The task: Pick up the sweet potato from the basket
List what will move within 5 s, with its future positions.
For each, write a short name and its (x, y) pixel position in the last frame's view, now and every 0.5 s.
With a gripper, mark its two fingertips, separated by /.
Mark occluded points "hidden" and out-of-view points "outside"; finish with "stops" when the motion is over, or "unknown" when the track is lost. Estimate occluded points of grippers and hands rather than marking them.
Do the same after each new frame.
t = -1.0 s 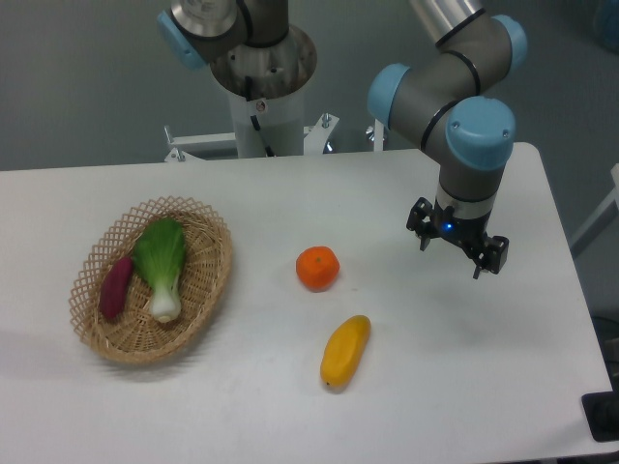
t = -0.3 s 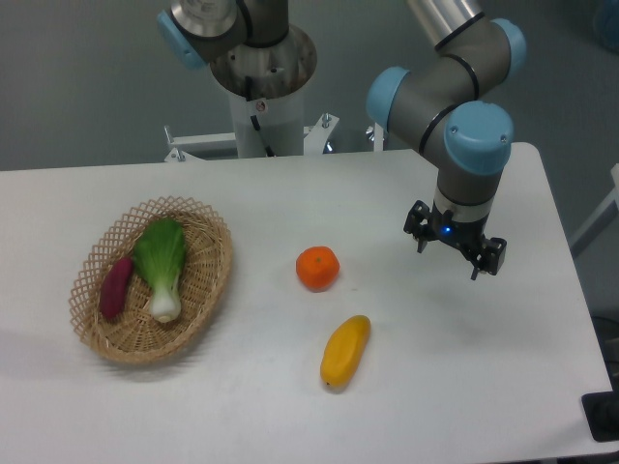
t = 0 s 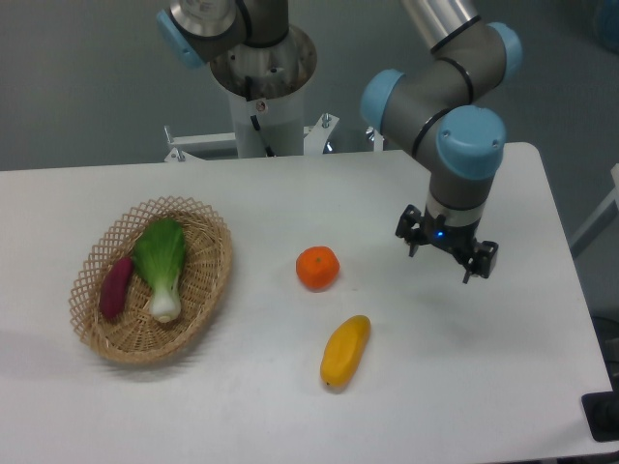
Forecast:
purple sweet potato: (116, 288) (116, 288) (116, 288) (116, 288) (116, 288) (116, 288) (118, 288) (121, 287) (140, 290) (193, 297) (246, 304)
green bok choy: (161, 266) (161, 266) (161, 266) (161, 266) (161, 266) (161, 266) (166, 265) (172, 264) stops
gripper: (467, 277)/(418, 253) (418, 289)/(366, 268) (343, 302)/(292, 283) (216, 312)/(169, 285) (165, 316)/(125, 284) (135, 318)/(97, 284) (129, 318)/(91, 285) (126, 316)/(95, 290) (110, 303)/(106, 300) (106, 302)/(102, 298) (191, 320)/(186, 317)

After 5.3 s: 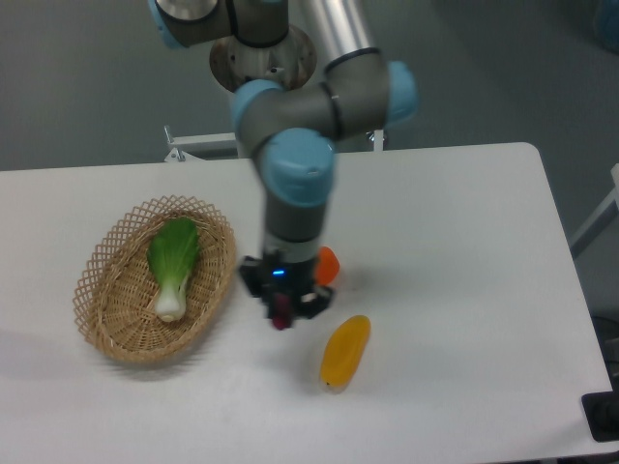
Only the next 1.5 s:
purple sweet potato: (281, 309) (346, 291) (410, 272) (475, 253)
gripper: (283, 319)/(278, 317) (386, 299)/(380, 297) (453, 272)/(447, 269) (479, 261)/(472, 257)

